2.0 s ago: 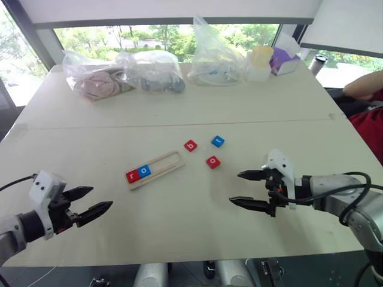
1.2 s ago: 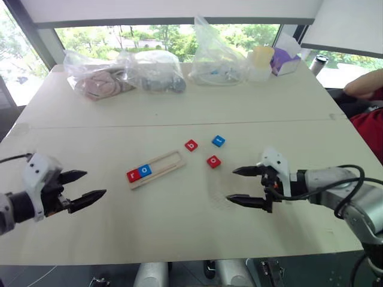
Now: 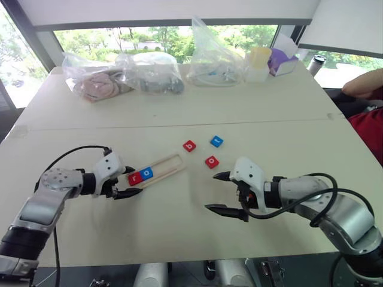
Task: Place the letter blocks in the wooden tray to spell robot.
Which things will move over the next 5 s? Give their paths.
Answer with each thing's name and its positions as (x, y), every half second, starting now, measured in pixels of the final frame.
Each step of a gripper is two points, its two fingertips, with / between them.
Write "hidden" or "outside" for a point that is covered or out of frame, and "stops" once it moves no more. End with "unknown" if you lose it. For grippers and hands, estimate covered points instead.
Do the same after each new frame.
wooden tray: (156, 172) (167, 167) (175, 177) (174, 184) stops
red letter r block: (135, 178) (144, 168) (152, 175) (151, 181) stops
blue letter o block: (146, 173) (157, 165) (166, 175) (165, 182) stops
red letter b block: (189, 146) (190, 145) (188, 146) (187, 145) (187, 146) (205, 149) (237, 156) (240, 166) (237, 168) stops
left gripper: (135, 170)/(143, 190) (148, 159)/(150, 181) (157, 166)/(154, 189) (156, 171)/(151, 197) (129, 148)/(133, 172) (133, 144)/(142, 168) (155, 142)/(164, 166) (161, 148)/(169, 173) (163, 161)/(168, 188) (163, 172)/(166, 202) (158, 174)/(163, 203)
right gripper: (212, 177)/(205, 206) (216, 172)/(207, 199) (218, 163)/(206, 187) (217, 152)/(201, 172) (190, 141)/(181, 157) (203, 144)/(196, 153) (239, 153)/(229, 158) (248, 160)/(236, 167) (248, 154)/(238, 171) (241, 161)/(236, 185) (236, 164)/(235, 176)

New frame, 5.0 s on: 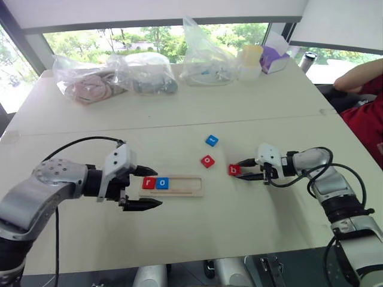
red letter b block: (235, 170) (192, 173) (179, 179) (176, 182) (176, 181) (174, 181) stops
red letter o block: (208, 161) (208, 161) hidden (208, 161) hidden hidden hidden (208, 161) (212, 161) (222, 164) (234, 169)
left gripper: (158, 174)/(163, 203) (119, 170)/(125, 196) (125, 176)/(133, 203) (126, 178)/(134, 204) (126, 175)/(134, 201) (127, 173)/(135, 198) (129, 173)/(137, 198) (133, 160)/(141, 184) (135, 161)/(142, 185) (144, 165)/(150, 191) (154, 169)/(159, 196)
right gripper: (236, 164)/(235, 176) (195, 166)/(194, 179) (183, 172)/(180, 186) (178, 170)/(176, 195) (185, 156)/(182, 182) (191, 151)/(186, 176) (189, 146)/(182, 172) (210, 145)/(193, 158) (210, 152)/(204, 163) (224, 148)/(213, 161) (241, 143)/(226, 160)

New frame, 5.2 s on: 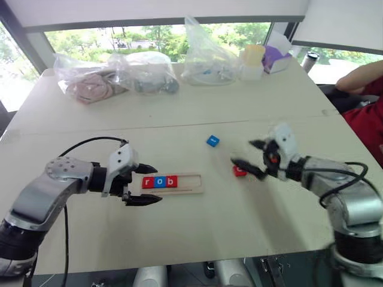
red letter o block: (239, 170) (238, 169) (227, 167) (200, 169) (184, 177) stops
left gripper: (158, 171)/(163, 199) (162, 172)/(166, 202) (152, 176)/(159, 205) (140, 176)/(147, 203) (140, 175)/(148, 202) (142, 174)/(150, 201) (142, 173)/(151, 199) (143, 172)/(151, 198) (143, 171)/(152, 197) (141, 157)/(152, 182) (139, 149)/(151, 172)
right gripper: (248, 142)/(230, 160) (241, 159)/(239, 183) (224, 157)/(225, 176) (199, 162)/(198, 176) (185, 171)/(183, 184) (181, 168)/(179, 187) (180, 161)/(180, 189) (183, 160)/(184, 187) (182, 160)/(182, 188) (197, 136)/(189, 159) (209, 127)/(197, 143)

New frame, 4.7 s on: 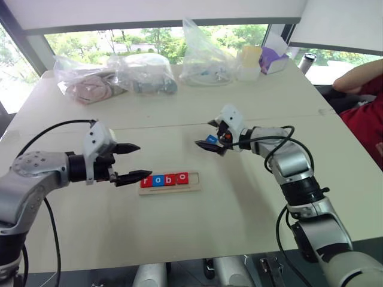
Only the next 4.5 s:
blue letter t block: (211, 141) (209, 141) (230, 134) (229, 167) (231, 169) (219, 172) (207, 175) (199, 179) (194, 178) (190, 178)
left gripper: (141, 148)/(153, 172) (138, 149)/(151, 173) (144, 149)/(156, 173) (160, 149)/(168, 173) (160, 158)/(164, 185) (158, 160)/(162, 187) (155, 163)/(161, 190) (153, 166)/(160, 192) stops
right gripper: (207, 123)/(194, 142) (210, 130)/(199, 143) (232, 129)/(221, 135) (230, 161)/(215, 166) (237, 139)/(225, 161) (222, 151)/(215, 170) (207, 162)/(205, 179) (196, 172)/(197, 186) (192, 171)/(193, 185) (188, 170)/(189, 185)

